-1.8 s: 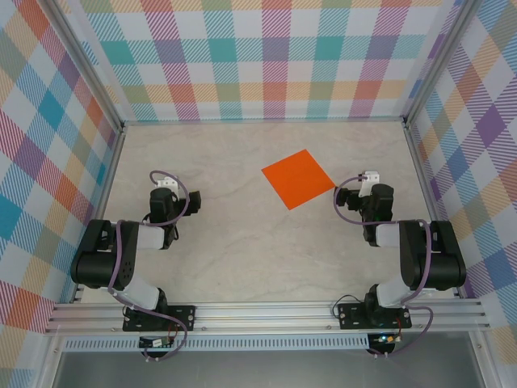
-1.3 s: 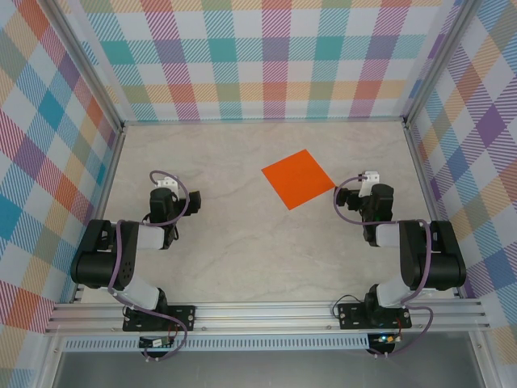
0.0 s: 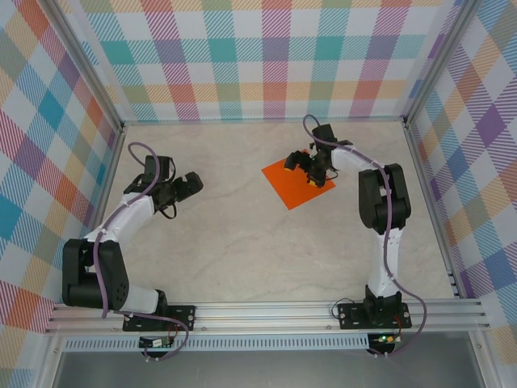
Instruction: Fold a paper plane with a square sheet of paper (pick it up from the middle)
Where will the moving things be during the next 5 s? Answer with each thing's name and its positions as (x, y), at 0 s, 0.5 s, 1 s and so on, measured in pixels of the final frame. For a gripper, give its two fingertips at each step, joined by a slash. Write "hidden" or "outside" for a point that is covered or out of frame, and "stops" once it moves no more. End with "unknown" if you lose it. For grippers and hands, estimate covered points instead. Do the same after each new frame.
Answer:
orange paper sheet: (298, 179) (293, 201) (288, 224) (284, 242) (284, 242) (284, 242) (284, 240) (264, 228) (267, 227) (270, 226) (275, 226)
robot's left gripper: (173, 197)/(197, 185) (184, 201)/(207, 188) (193, 208)/(216, 194) (197, 211)/(219, 197) (197, 214)/(219, 200) (198, 214)/(219, 200) (198, 214)/(219, 200) (208, 217)/(227, 202) (225, 218)/(239, 201) (236, 224)/(248, 209) (248, 223)/(259, 211)
robot's right gripper: (288, 169)/(307, 181) (267, 195)/(289, 206) (271, 242)/(299, 248) (268, 237)/(297, 237) (269, 242)/(297, 241) (270, 242)/(296, 242) (272, 242)/(295, 242) (260, 227)/(267, 228) (256, 219)/(264, 223) (268, 221)/(284, 226) (277, 220)/(294, 223)

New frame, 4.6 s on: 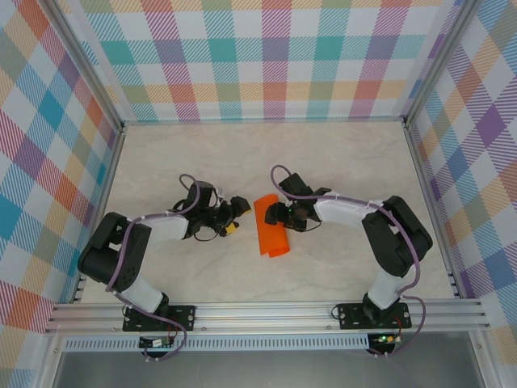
robot's left gripper: (239, 224)/(251, 210) (250, 223)/(262, 212) (250, 219)/(260, 209) (252, 217)/(261, 209) (255, 217)/(264, 209) (255, 217)/(264, 210) (254, 216)/(261, 210) (269, 215)/(269, 214) (268, 222)/(268, 222) stops
robot's right gripper: (269, 221)/(286, 225) (278, 220)/(293, 223) (278, 224)/(293, 225) (277, 223)/(294, 225) (277, 224)/(294, 226) (277, 225)/(294, 226) (277, 225)/(294, 226) (277, 225)/(294, 226) (277, 225)/(294, 226) (276, 224)/(293, 225) (273, 208)/(281, 209)

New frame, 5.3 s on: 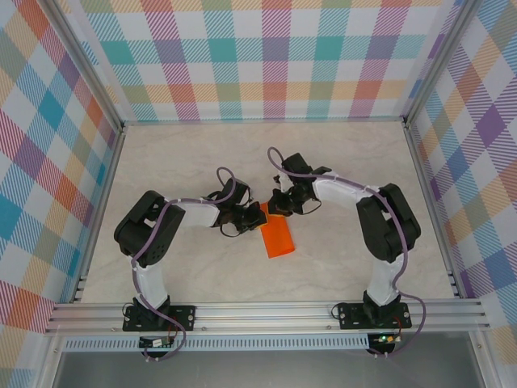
robot's right gripper: (270, 213)/(271, 213) (271, 216)/(272, 216) (272, 217)/(272, 217) (276, 218)/(276, 218) (281, 206)/(282, 206) (272, 212)/(272, 212) (282, 196)/(282, 196) (268, 205)/(268, 205) (281, 187)/(281, 187) (273, 216)/(273, 216) (275, 226)/(275, 226)

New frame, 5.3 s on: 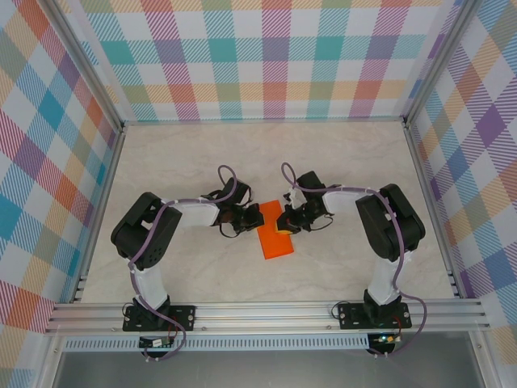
robot's left gripper: (262, 225)/(262, 225) (262, 225)/(262, 225) (262, 224)/(262, 224) (262, 223)/(262, 223) (263, 220)/(263, 220) (270, 217)/(270, 217) (270, 218)/(270, 218) (275, 219)/(275, 219) stops
robot's right gripper: (276, 231)/(276, 231) (278, 235)/(278, 235) (289, 252)/(289, 252) (278, 221)/(278, 221) (276, 217)/(276, 217) (277, 219)/(277, 219) (279, 235)/(280, 235) (280, 238)/(280, 238) (280, 241)/(280, 241) (276, 240)/(276, 240) (283, 259)/(283, 259)

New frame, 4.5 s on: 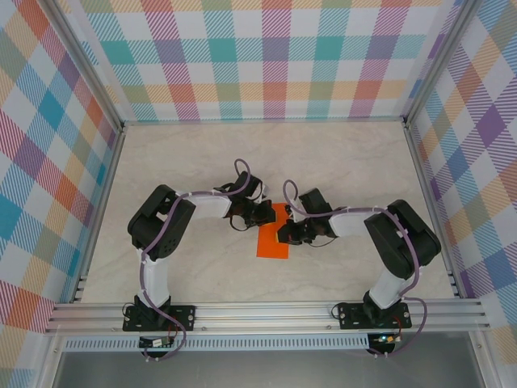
orange paper sheet: (274, 230) (274, 230) (274, 230) (275, 230) (283, 234) (286, 235) stops
robot's left gripper: (275, 222)/(275, 222) (274, 221)/(274, 221) (273, 220)/(273, 220) (270, 216)/(270, 216) (282, 235)/(282, 235) (290, 249)/(290, 249) (289, 252)/(289, 252) stops
robot's right gripper: (276, 240)/(276, 240) (283, 259)/(283, 259) (281, 217)/(281, 217) (278, 214)/(278, 214) (299, 226)/(299, 226) (295, 242)/(295, 242) (293, 242)/(293, 242) (292, 242)/(292, 242) (292, 242)/(292, 242) (297, 234)/(297, 234) (309, 220)/(309, 220)

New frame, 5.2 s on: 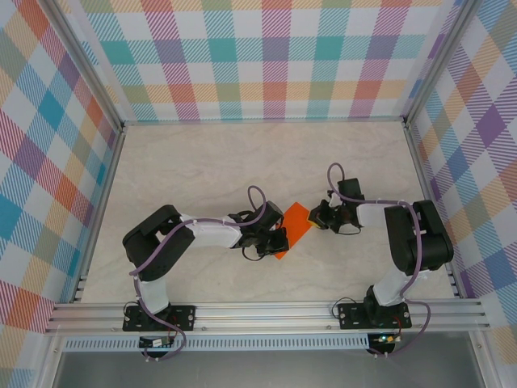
orange paper sheet: (287, 230) (287, 231) (287, 232) (287, 232) (286, 233) (286, 234) (280, 233) (269, 232) stops
robot's left gripper: (286, 250)/(286, 250) (285, 251)/(285, 251) (284, 251)/(284, 251) (283, 252)/(283, 252) (282, 252)/(282, 252) (275, 226)/(287, 223) (222, 214)/(249, 205) (200, 223)/(225, 211) (196, 230)/(218, 213) stops
robot's right gripper: (309, 219)/(309, 219) (315, 209)/(315, 209) (305, 219)/(305, 219) (310, 221)/(310, 221) (324, 216)/(324, 216) (304, 216)/(311, 220) (290, 222)/(303, 226) (262, 214)/(275, 214) (253, 237)/(275, 234) (248, 255)/(275, 248) (249, 257)/(275, 249)

